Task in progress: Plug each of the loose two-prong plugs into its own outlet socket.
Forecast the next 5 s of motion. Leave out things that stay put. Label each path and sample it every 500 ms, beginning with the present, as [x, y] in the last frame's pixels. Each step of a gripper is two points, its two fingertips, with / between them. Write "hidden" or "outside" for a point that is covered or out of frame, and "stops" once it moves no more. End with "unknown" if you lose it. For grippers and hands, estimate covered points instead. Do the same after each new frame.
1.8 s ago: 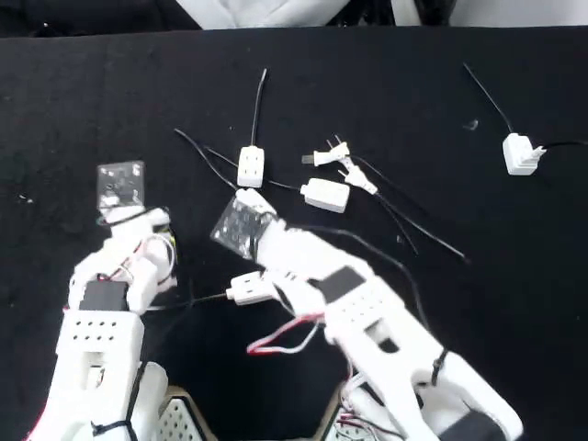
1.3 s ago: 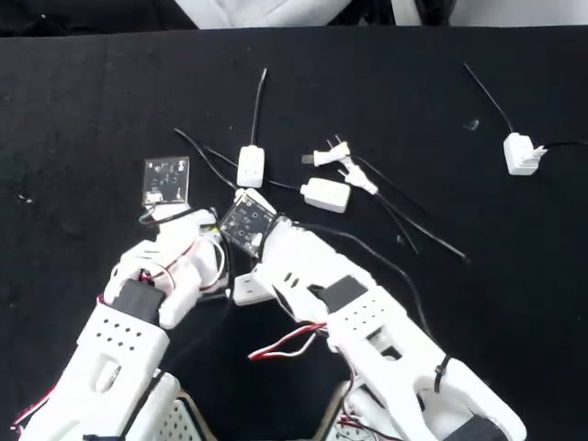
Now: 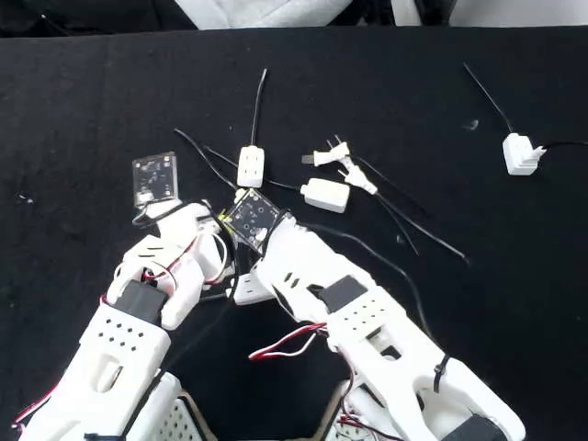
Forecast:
white two-prong plug with black cord: hidden hidden [276, 207] [272, 216] [266, 231] [265, 231] [263, 231] [260, 232] [258, 233] [255, 236] [254, 239]
left gripper: [215, 214]/[222, 215] [221, 212]/[228, 213] [227, 209]/[233, 211] [236, 211]/[241, 213] [245, 216]/[251, 219] [241, 213]/[247, 216] [237, 211]/[242, 214] [233, 206]/[238, 209] [229, 199]/[235, 202] [230, 198]/[235, 201] [234, 201]/[240, 205]
right gripper: [259, 243]/[267, 236] [266, 232]/[275, 225] [272, 221]/[283, 215] [272, 224]/[282, 218] [266, 237]/[276, 230] [264, 237]/[275, 228] [262, 238]/[273, 227] [260, 239]/[272, 227] [259, 241]/[270, 228] [256, 244]/[267, 231] [254, 247]/[263, 234]

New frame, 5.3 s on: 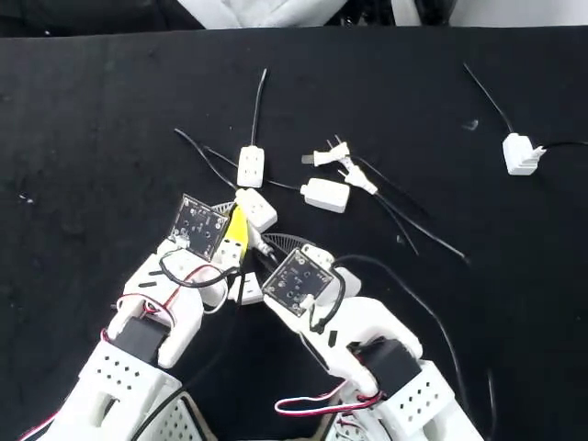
white two-prong plug with black cord: [254, 239] [253, 239] [255, 247] [271, 275] hidden hidden hidden hidden hidden hidden hidden
left gripper: [234, 201]/[240, 205] [222, 197]/[228, 200] [172, 186]/[180, 188] [157, 245]/[165, 246] [137, 272]/[145, 273] [134, 279]/[142, 279] [134, 279]/[142, 280] [134, 279]/[142, 280] [135, 279]/[143, 280] [138, 278]/[146, 279] [140, 277]/[148, 278]
right gripper: [254, 247]/[263, 234] [253, 248]/[263, 235] [256, 256]/[265, 242] [274, 282]/[282, 269] [270, 285]/[275, 273] [258, 279]/[260, 268] [248, 280]/[248, 268] [244, 278]/[243, 266] [245, 274]/[244, 262] [253, 273]/[253, 261] [262, 271]/[261, 259]

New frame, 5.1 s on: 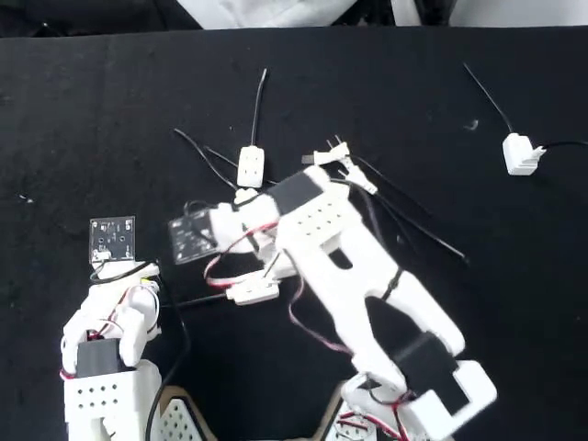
white outlet socket with black cord: [253, 289] [251, 289] [247, 289] [233, 290] [231, 290] [231, 290] [228, 292] [223, 294] [219, 296] stops
left gripper: [141, 277]/[149, 277] [141, 277]/[149, 277] [141, 277]/[149, 277] [141, 277]/[149, 277] [138, 277]/[146, 278] [123, 278]/[132, 279] [119, 279]/[127, 280] [116, 280]/[124, 280] [114, 280]/[122, 281] [114, 280]/[122, 281] [134, 279]/[142, 280]
right gripper: [264, 271]/[263, 259] [270, 275]/[269, 263] [271, 277]/[270, 265] [255, 276]/[254, 264] [248, 275]/[247, 263] [230, 279]/[229, 267] [222, 283]/[220, 271] [216, 287]/[214, 275] [210, 291]/[208, 279] [201, 292]/[199, 280] [202, 278]/[202, 266]

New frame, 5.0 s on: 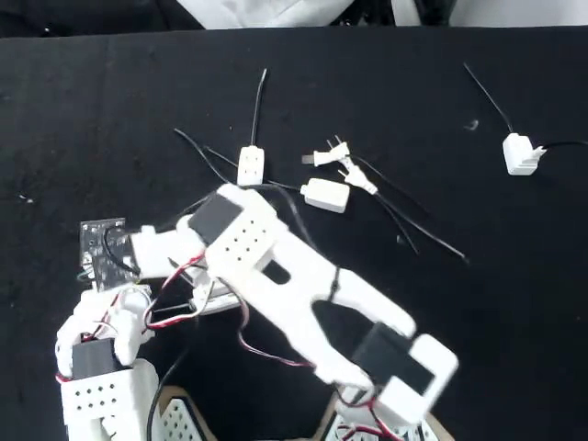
white outlet socket with black cord: [218, 296] [220, 295] [222, 294] [224, 293] [230, 289] [241, 282] stops
left gripper: [134, 279]/[142, 280] [154, 285]/[161, 288] [174, 290]/[180, 295] [194, 296]/[198, 302] [193, 293]/[199, 299] [204, 287]/[209, 293] [199, 285]/[204, 292] [197, 285]/[203, 292] [194, 289]/[200, 295] [186, 292]/[192, 298] [195, 290]/[200, 297]
right gripper: [202, 278]/[202, 266] [244, 274]/[246, 262] [287, 270]/[290, 258] [329, 266]/[334, 254] [330, 264]/[335, 252] [325, 268]/[329, 256] [308, 274]/[312, 262] [276, 273]/[278, 261] [265, 273]/[266, 261] [265, 273]/[266, 261] [279, 263]/[281, 251]

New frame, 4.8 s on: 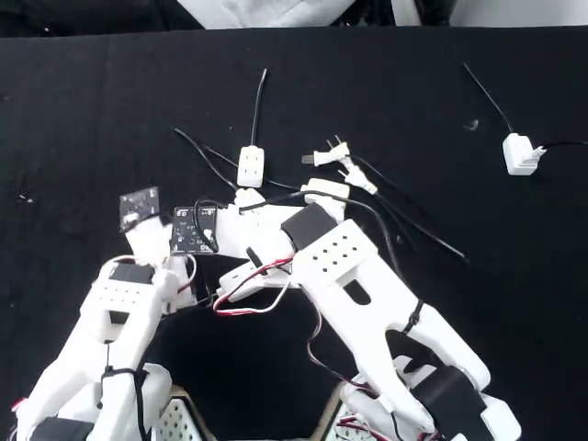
white outlet socket with black cord: [243, 281] [243, 281] [245, 280] [247, 280] [249, 279] [241, 268] [236, 261] [242, 270] [248, 281] stops
left gripper: [185, 291]/[190, 298] [210, 289]/[216, 296] [211, 289]/[216, 295] [211, 288]/[217, 294] [215, 289]/[220, 296] [211, 281]/[216, 288] [204, 272]/[209, 279] [212, 277]/[217, 283] [218, 284]/[223, 291] [202, 280]/[208, 287] [211, 291]/[217, 298]
right gripper: [265, 273]/[266, 261] [301, 249]/[303, 237] [301, 256]/[302, 244] [300, 264]/[302, 252] [297, 259]/[299, 247] [294, 255]/[296, 243] [298, 254]/[300, 242] [305, 251]/[306, 239] [314, 247]/[316, 235] [312, 251]/[314, 239] [280, 273]/[279, 261]

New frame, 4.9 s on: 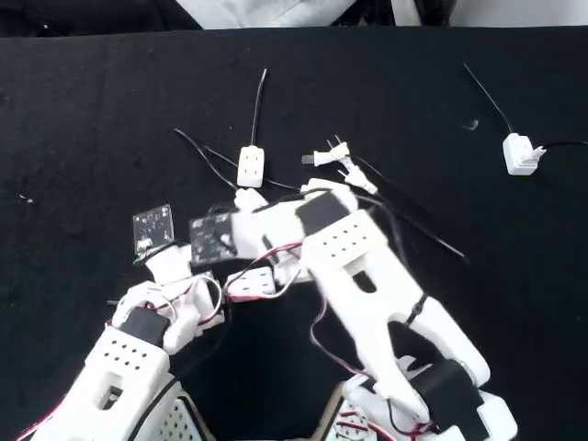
right gripper: [283, 273]/[282, 261] [267, 271]/[266, 259] [259, 265]/[257, 253] [254, 277]/[251, 266] [256, 275]/[253, 263] [258, 273]/[255, 261] [259, 272]/[256, 260] [255, 274]/[252, 262] stops

